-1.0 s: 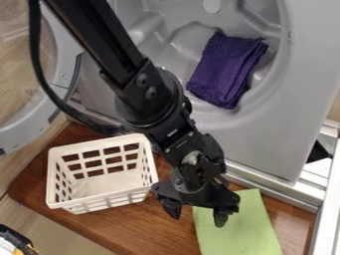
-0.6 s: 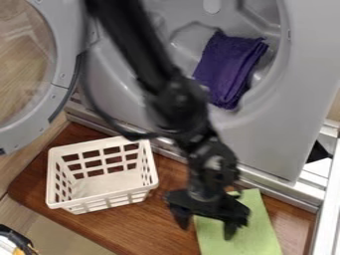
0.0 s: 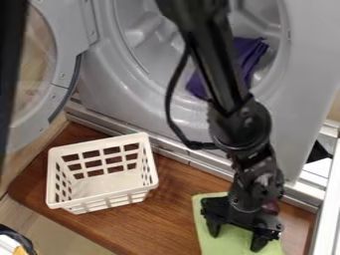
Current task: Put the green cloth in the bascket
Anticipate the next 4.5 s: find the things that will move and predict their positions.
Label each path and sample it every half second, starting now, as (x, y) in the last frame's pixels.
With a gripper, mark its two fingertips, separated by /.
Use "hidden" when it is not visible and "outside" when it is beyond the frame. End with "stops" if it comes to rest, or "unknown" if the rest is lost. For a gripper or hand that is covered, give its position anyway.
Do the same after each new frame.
green cloth: (236, 227) (242, 228) (228, 228) (215, 199) (177, 164) (142, 159) (127, 167) (125, 169) (124, 172) (125, 175)
white plastic basket: (101, 174) (101, 174) (101, 174) (101, 174) (101, 174) (101, 174) (104, 172) (107, 171) (108, 172) (107, 174)
black robot gripper: (215, 237)/(254, 251) (229, 238)/(250, 248) (223, 238)/(234, 243) (201, 210)/(216, 215) (154, 172)/(171, 177) (121, 167)/(138, 170) (115, 178)/(130, 180) (114, 186)/(139, 186) (110, 186)/(146, 184) (114, 180)/(154, 177)

